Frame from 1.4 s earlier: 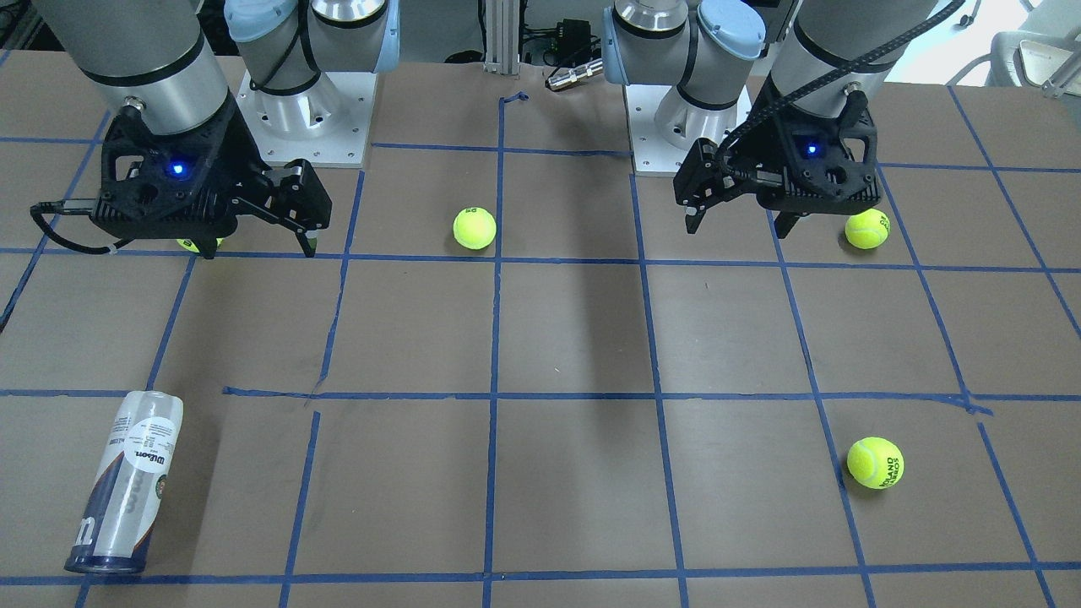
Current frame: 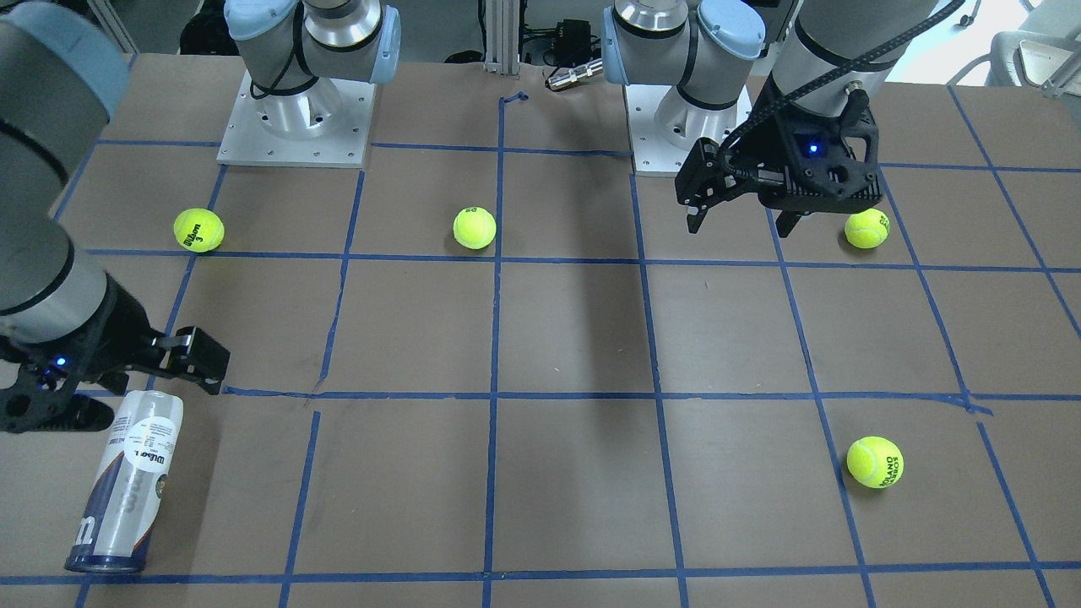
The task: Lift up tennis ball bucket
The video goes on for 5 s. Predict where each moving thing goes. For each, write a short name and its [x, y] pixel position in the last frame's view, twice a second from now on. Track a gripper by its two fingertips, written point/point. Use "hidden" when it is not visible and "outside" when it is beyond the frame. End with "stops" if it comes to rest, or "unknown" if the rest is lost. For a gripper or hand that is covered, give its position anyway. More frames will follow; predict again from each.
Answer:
white and blue tennis ball can: [127, 480] [127, 480] [128, 480] [152, 480] [256, 483] [359, 486] [453, 473] [541, 455] [557, 463] [573, 470] [584, 476]
robot's left gripper: [775, 233]/[694, 230] [777, 232]/[696, 229] [776, 233]/[694, 230] [776, 233]/[695, 230] [775, 237]/[694, 233] [774, 238]/[693, 234] [778, 237]/[696, 234] [798, 238]/[717, 234] [806, 237]/[725, 234] [804, 228]/[723, 225] [808, 227]/[728, 225]
robot's right gripper: [218, 384]/[131, 384] [154, 480]/[75, 483] [164, 498]/[93, 499] [176, 498]/[111, 500] [189, 498]/[136, 507] [349, 473]/[302, 504] [493, 439]/[470, 483] [563, 440]/[563, 485] [589, 453]/[602, 496] [589, 443]/[606, 502] [559, 415]/[566, 482]

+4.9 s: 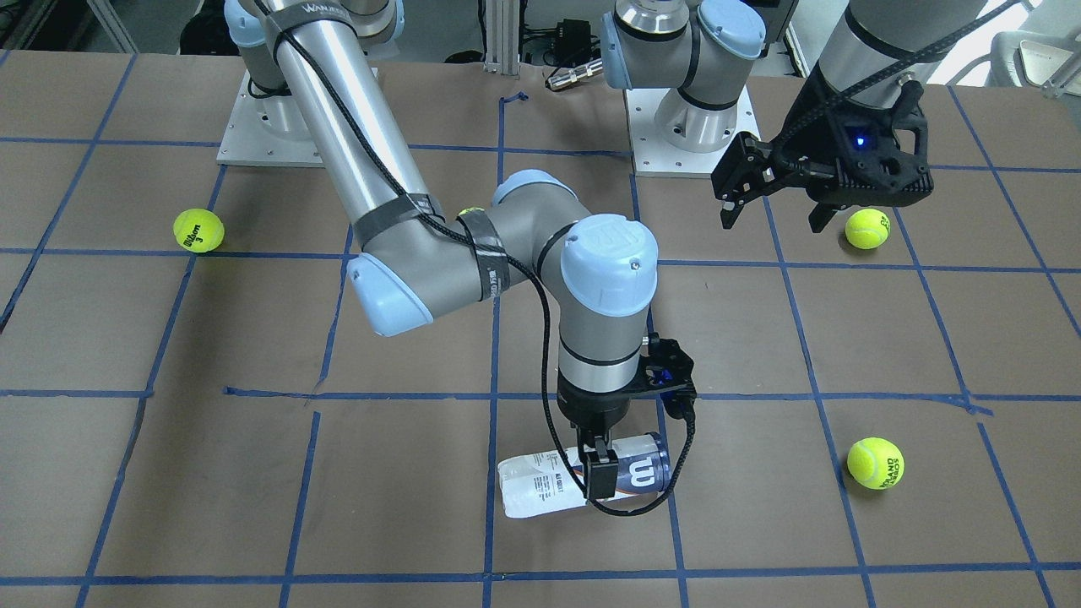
robot's left gripper: [807, 227]/[727, 224] [813, 235]/[733, 233] [812, 265]/[738, 261] [770, 349]/[705, 340] [724, 438]/[668, 428] [690, 460]/[642, 452] [672, 456]/[630, 458] [658, 456]/[618, 459] [648, 456]/[610, 458] [626, 458]/[613, 460] [610, 460]/[603, 462]
robot's right gripper: [580, 426]/[592, 490] [447, 356]/[424, 426] [340, 249]/[265, 299] [338, 219]/[241, 235] [356, 209]/[261, 211] stops

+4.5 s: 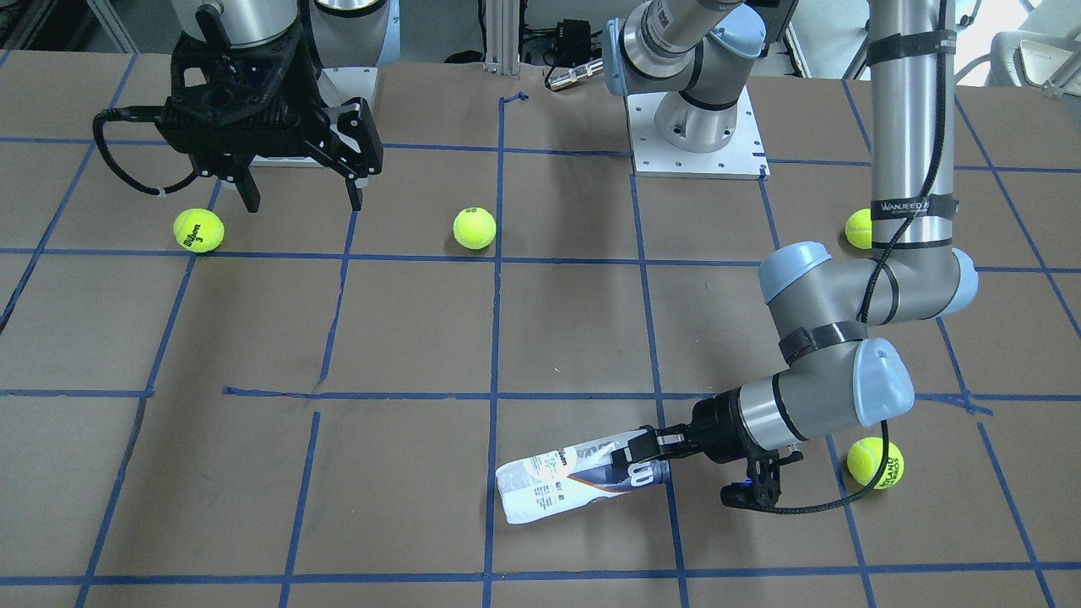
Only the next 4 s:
white and blue tennis ball can: [581, 476] [577, 476] [585, 473] [600, 466] [613, 461] stops
robot's left gripper: [628, 458]/[613, 460] [612, 458]/[604, 461] [596, 461]/[596, 461] [611, 447]/[611, 447] [601, 443]/[601, 443] [589, 444]/[589, 444] [586, 446]/[585, 446] [624, 433]/[559, 430] [668, 359]/[583, 355]

